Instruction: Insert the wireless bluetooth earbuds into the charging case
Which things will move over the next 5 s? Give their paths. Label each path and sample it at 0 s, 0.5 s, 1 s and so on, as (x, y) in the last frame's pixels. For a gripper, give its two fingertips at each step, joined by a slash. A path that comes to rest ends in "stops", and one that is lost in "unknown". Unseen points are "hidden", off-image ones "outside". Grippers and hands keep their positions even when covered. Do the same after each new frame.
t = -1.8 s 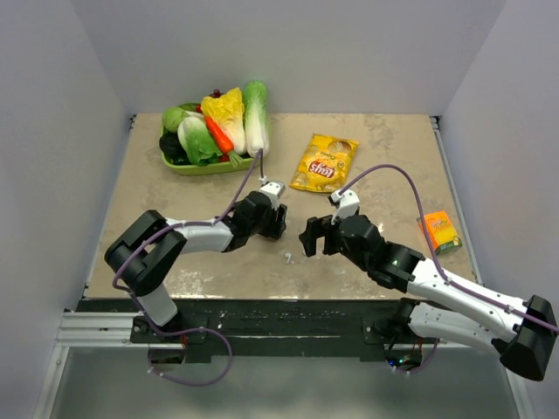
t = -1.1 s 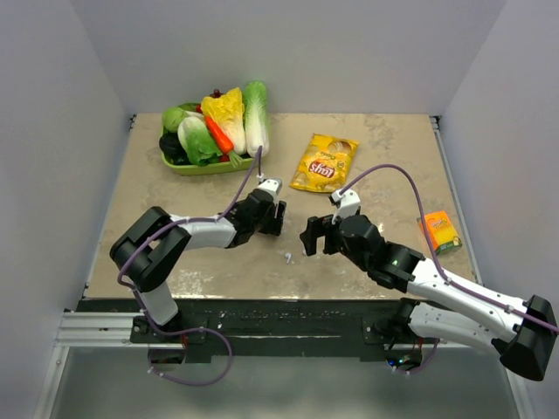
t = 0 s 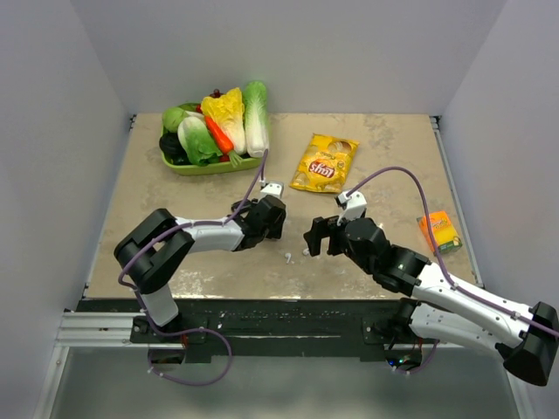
white charging case: hidden (265, 227) (271, 246) (276, 249) (274, 213) (277, 176) (280, 203) (276, 224) (275, 214) (281, 217) (286, 229)
robot's left gripper: (264, 223)/(278, 226) (257, 224)/(271, 231) (267, 247)/(277, 262) (273, 242)/(282, 259) (264, 207)/(278, 222) (267, 153)/(283, 166) (285, 213)/(296, 229) (268, 215)/(281, 228) (269, 207)/(283, 220) (276, 213)/(288, 229) (284, 220)/(294, 239)
robot's right gripper: (305, 234)/(333, 226) (303, 229)/(332, 221) (282, 231)/(308, 216) (276, 244)/(300, 228) (284, 228)/(309, 211) (291, 224)/(317, 207) (300, 221)/(327, 206) (301, 213)/(331, 200) (301, 207)/(331, 194) (295, 218)/(323, 204) (284, 225)/(310, 210)

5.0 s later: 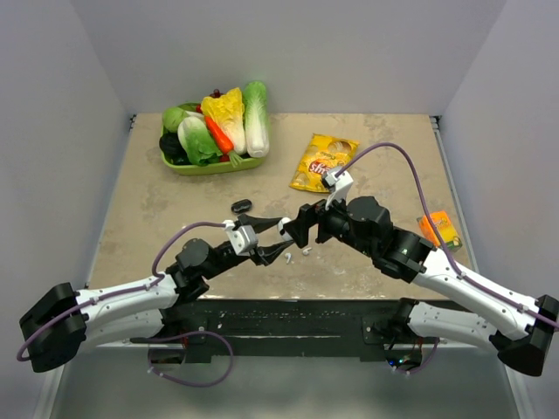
white charging case: (286, 229) (285, 229) (285, 228) (285, 228) (285, 227) (285, 228) (288, 227) (294, 227) (298, 231) (298, 243) (297, 245)
robot's left gripper: (284, 221)/(294, 239) (282, 220)/(293, 238) (282, 220)/(292, 238) (280, 221)/(291, 238) (279, 219)/(290, 237) (279, 219)/(290, 237) (279, 220)/(290, 238) (281, 220)/(294, 243) (281, 221)/(297, 252) (294, 232)/(298, 260) (297, 240)/(298, 258)
robot's right gripper: (284, 225)/(310, 210) (285, 224)/(309, 210) (284, 225)/(308, 212) (290, 221)/(316, 209) (290, 221)/(305, 212) (287, 221)/(300, 214) (288, 219)/(296, 215) (295, 218)/(296, 218) (301, 217)/(302, 217) (299, 228)/(300, 227) (295, 231)/(295, 230)

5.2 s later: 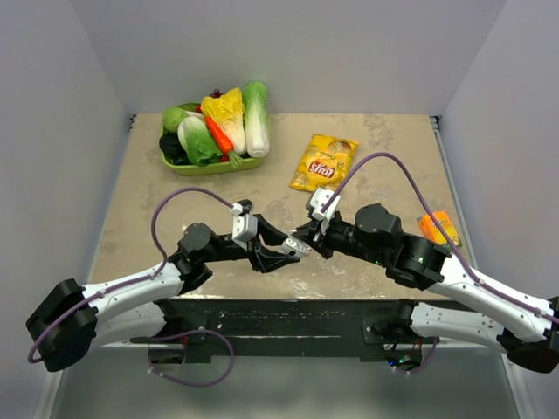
white charging case: (296, 246) (296, 246) (296, 246) (294, 247) (292, 247) (281, 240) (266, 231) (259, 228) stops
robot's left gripper: (298, 242)/(299, 258) (298, 241)/(299, 259) (300, 245)/(300, 256) (299, 248)/(299, 258) (296, 249)/(297, 258) (283, 241)/(285, 250) (271, 231)/(275, 239) (262, 229)/(267, 236) stops
robot's right gripper: (295, 231)/(295, 230) (295, 231)/(295, 230) (295, 231)/(295, 231) (294, 233)/(294, 232) (284, 239)/(300, 216) (318, 201)/(343, 192) (314, 221)/(338, 216) (303, 241)/(317, 237) (299, 248)/(310, 244) (307, 248)/(307, 248) (305, 251)/(305, 251)

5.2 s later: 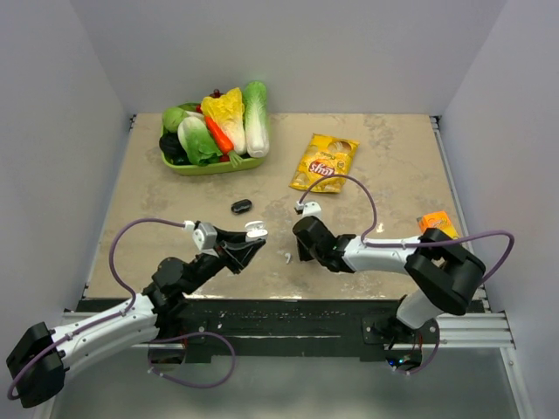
robot's right gripper: (301, 246)/(301, 246) (292, 234)/(306, 230) (293, 240)/(306, 235) (293, 242)/(303, 237) (293, 242)/(303, 237) (293, 242)/(304, 238) (295, 244)/(305, 240) (295, 243)/(304, 239) (296, 242)/(302, 239) (300, 241)/(304, 239) (307, 212)/(312, 211)

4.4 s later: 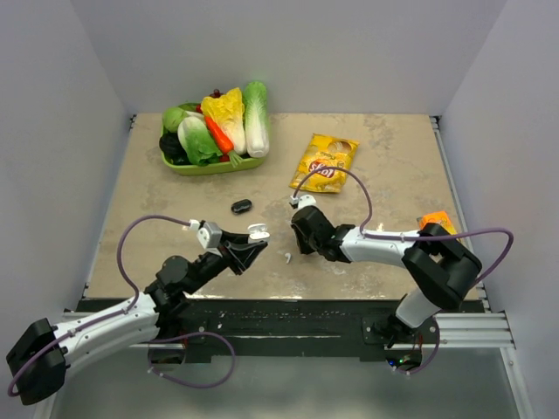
white charging case: (258, 232) (255, 224) (256, 217) (258, 217) (253, 219) (255, 221) (268, 229) (285, 230) (295, 211) (283, 197) (289, 200)
white earbud: hidden hidden hidden hidden hidden hidden hidden (308, 201) (315, 196) (320, 194) (311, 187)
robot's left gripper: (261, 236)/(266, 241) (259, 228)/(265, 233) (259, 217)/(264, 223) (262, 219)/(268, 225) (258, 221)/(264, 227) (259, 222)/(264, 229) (265, 227)/(271, 234) (292, 229)/(297, 237) (300, 213)/(304, 222) (288, 197)/(293, 207) (293, 202)/(297, 211)
robot's right gripper: (299, 242)/(303, 241) (305, 220)/(309, 219) (312, 198)/(317, 197) (310, 191)/(315, 190) (314, 195)/(319, 195) (314, 195)/(319, 195) (306, 205)/(310, 203) (305, 202)/(308, 198) (312, 197)/(315, 193) (318, 195)/(322, 190) (308, 188)/(311, 183)

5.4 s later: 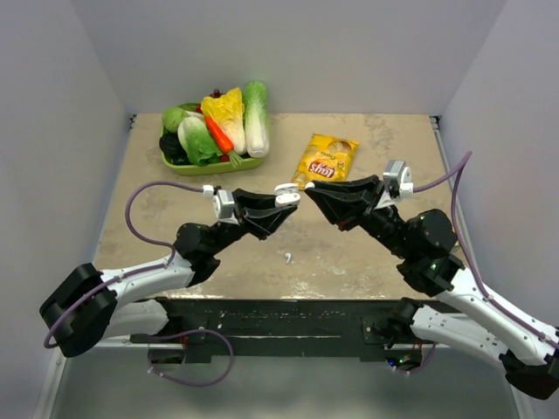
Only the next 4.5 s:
white charging case: (287, 195) (291, 190) (295, 198) (296, 197) (296, 195) (297, 193) (297, 192) stops
robot's left gripper: (292, 196)/(296, 204) (296, 192)/(300, 201) (301, 199)/(304, 208) (302, 200)/(304, 209) (302, 199)/(304, 208) (302, 195)/(305, 204) (303, 193)/(306, 202) stops
robot's right gripper: (307, 187)/(310, 182) (299, 185)/(302, 181) (298, 190)/(301, 186) (300, 193)/(303, 189) (302, 191)/(306, 187) (305, 188)/(308, 184) (305, 188)/(308, 184) (305, 188)/(308, 184) (302, 192)/(310, 185) (299, 194)/(316, 178)

